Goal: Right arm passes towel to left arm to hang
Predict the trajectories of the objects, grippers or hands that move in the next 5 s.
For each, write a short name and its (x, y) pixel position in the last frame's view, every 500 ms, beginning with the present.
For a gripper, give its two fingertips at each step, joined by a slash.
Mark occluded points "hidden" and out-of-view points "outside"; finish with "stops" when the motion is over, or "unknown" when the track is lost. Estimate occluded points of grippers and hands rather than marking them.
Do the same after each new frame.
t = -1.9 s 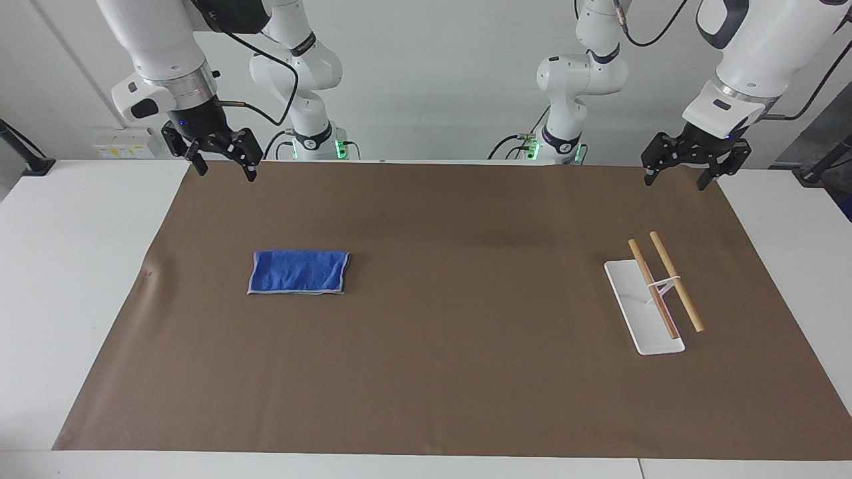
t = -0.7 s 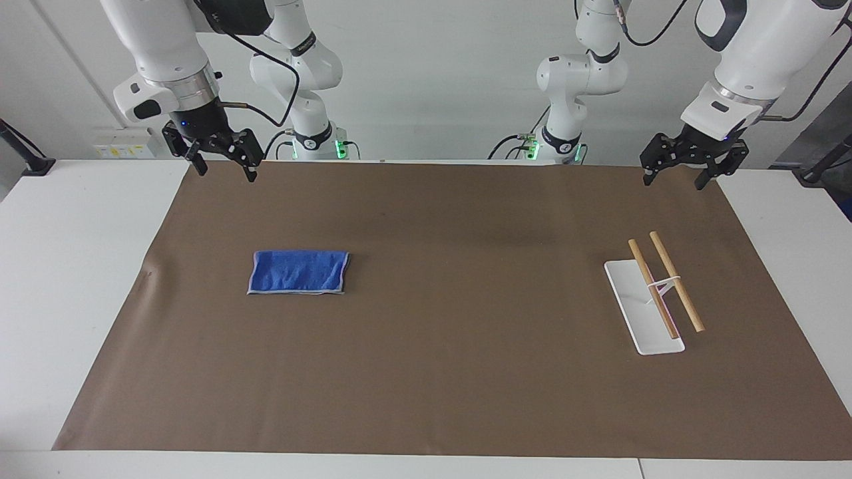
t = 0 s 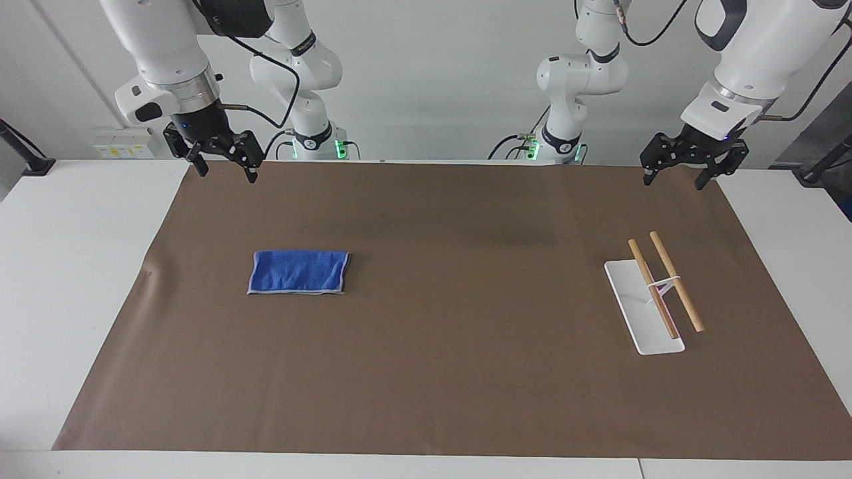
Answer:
blue towel: (298, 271) (298, 271) (298, 271) (298, 271) (298, 271) (298, 273) (317, 279) (364, 268) (421, 231) (452, 205) (459, 200)
robot's left gripper: (649, 181)/(697, 185) (649, 181)/(697, 185) (649, 181)/(697, 185) (649, 181)/(697, 185) (649, 181)/(698, 185) (649, 181)/(698, 185) (648, 180)/(696, 184) (645, 188)/(693, 192) (607, 208)/(645, 207) (537, 219)/(557, 209) (489, 209)/(494, 194)
robot's right gripper: (206, 174)/(252, 179) (219, 198)/(263, 203) (265, 245)/(303, 247) (281, 272)/(316, 273) (285, 275)/(320, 274) (297, 277)/(307, 277) (318, 277)/(320, 277) (355, 264)/(357, 263) (409, 230)/(411, 229) (443, 204)/(444, 203) (450, 198)/(451, 198)

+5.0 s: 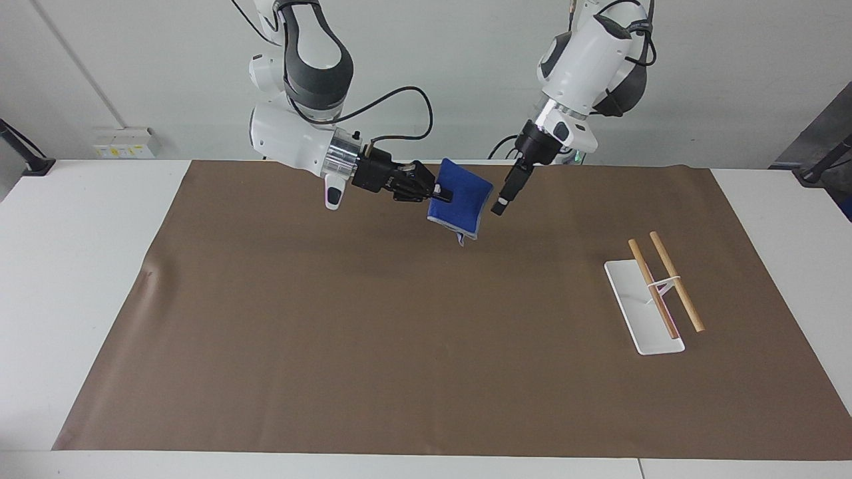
blue towel: (459, 200) (459, 200) (460, 200) (467, 210) (524, 242) (600, 262) (634, 280) (665, 284) (681, 288) (670, 292) (661, 295)
robot's left gripper: (488, 209)/(493, 194) (480, 206)/(479, 196) (481, 206)/(481, 205) (490, 210)/(490, 210) (537, 232)/(537, 231) (618, 256)/(617, 256) (679, 278)/(678, 277) (722, 281)/(721, 281) (744, 278)/(741, 277) (779, 275)/(733, 265) (799, 267)/(744, 256)
robot's right gripper: (450, 198)/(451, 198) (450, 199)/(451, 198) (450, 199)/(451, 198) (445, 205)/(452, 199) (388, 236)/(419, 221) (315, 255)/(356, 248) (279, 235)/(324, 233) (237, 200)/(284, 203) (187, 165)/(234, 173) (193, 165)/(240, 173) (201, 168)/(247, 174)

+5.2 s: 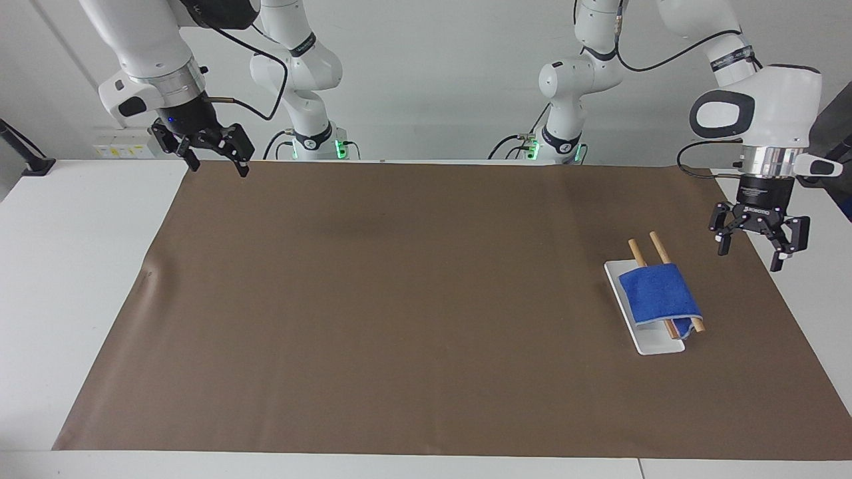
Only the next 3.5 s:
robot's left gripper: (777, 268)/(728, 254) (682, 277)/(664, 258) (673, 258)/(689, 246) (665, 215)/(710, 216) (671, 186)/(724, 191) (664, 172)/(715, 178) (660, 167)/(710, 172) (660, 162)/(708, 166)

